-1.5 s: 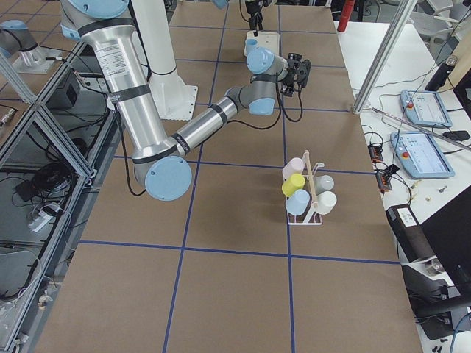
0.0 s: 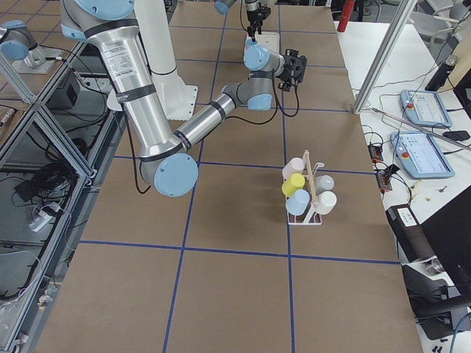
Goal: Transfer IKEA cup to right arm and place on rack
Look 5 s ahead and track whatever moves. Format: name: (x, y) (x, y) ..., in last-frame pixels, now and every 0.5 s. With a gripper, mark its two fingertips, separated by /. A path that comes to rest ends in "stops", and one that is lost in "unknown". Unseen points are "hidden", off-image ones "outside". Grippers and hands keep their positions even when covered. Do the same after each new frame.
light blue cup: (251, 47) (251, 47) (251, 47) (251, 47) (251, 47) (251, 47) (256, 39) (261, 31) (279, 28) (298, 25) (304, 29)
robot's left gripper: (259, 35)/(254, 41) (259, 36)/(253, 42) (258, 38)/(254, 43) (258, 39)/(254, 43) (257, 40)/(254, 43) (257, 40)/(255, 43) (256, 40)/(255, 40) (263, 25)/(262, 25) (281, 15)/(281, 15) (297, 18)/(297, 18) (300, 26)/(300, 26)

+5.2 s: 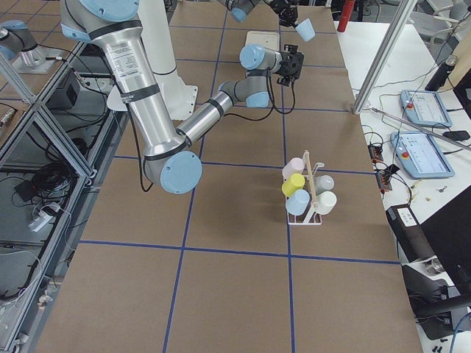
light blue cup: (305, 30) (300, 29) (296, 29) (290, 34) (286, 39) (286, 43) (285, 45) (283, 46) (282, 46) (282, 46) (292, 55)
robot's left gripper: (298, 30)/(299, 29) (298, 34)/(298, 33) (289, 34)/(289, 34) (276, 41)/(277, 41) (276, 44)/(276, 43) (277, 47)/(277, 47) (273, 50)/(273, 49) (272, 50)/(272, 49) (270, 51)/(271, 50) (266, 56)/(272, 43) (264, 57)/(272, 38)
robot's right gripper: (299, 56)/(294, 78) (293, 42)/(288, 63) (289, 34)/(283, 55) (287, 34)/(282, 55) (286, 35)/(281, 56) (286, 35)/(280, 56) (286, 35)/(281, 56) (286, 35)/(281, 56) (286, 36)/(281, 55) (287, 38)/(283, 53) (293, 37)/(289, 53)

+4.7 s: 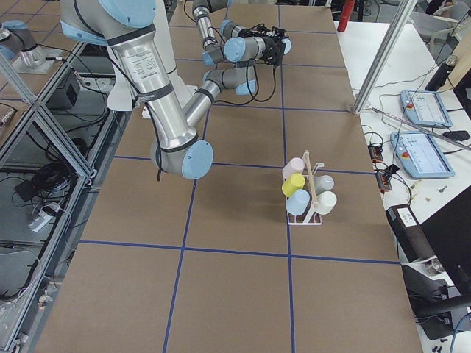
light blue cup: (283, 46) (301, 63) (319, 81) (337, 99) (337, 124) (336, 149) (333, 159) (329, 160) (325, 163) (320, 167) (317, 169)
robot's right gripper: (288, 37)/(284, 53) (303, 40)/(299, 56) (324, 63)/(321, 79) (343, 95)/(339, 110) (346, 128)/(343, 141) (345, 148)/(342, 160) (341, 155)/(338, 167) (337, 156)/(334, 168) (332, 156)/(329, 167) (329, 152)/(326, 165) (322, 140)/(320, 156)

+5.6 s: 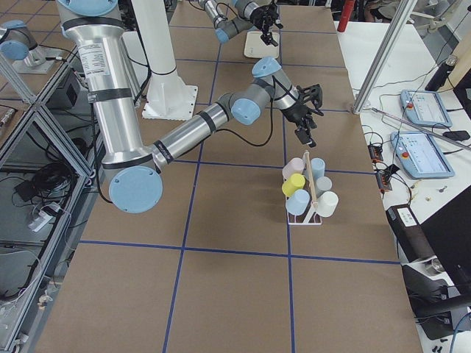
robot's left gripper: (277, 45)/(281, 28) (289, 28)/(290, 21) (297, 11)/(295, 15) outside/(296, 5) outside/(293, 1) outside/(289, 4) outside outside outside stops
robot's right gripper: (314, 130)/(314, 146) (299, 147)/(301, 166) (288, 158)/(289, 178) (287, 165)/(287, 185) (279, 177)/(277, 197) (276, 180)/(274, 200) (275, 184)/(272, 205) (274, 198)/(274, 221) (270, 208)/(270, 232) (257, 222)/(259, 247) (258, 225)/(259, 251)

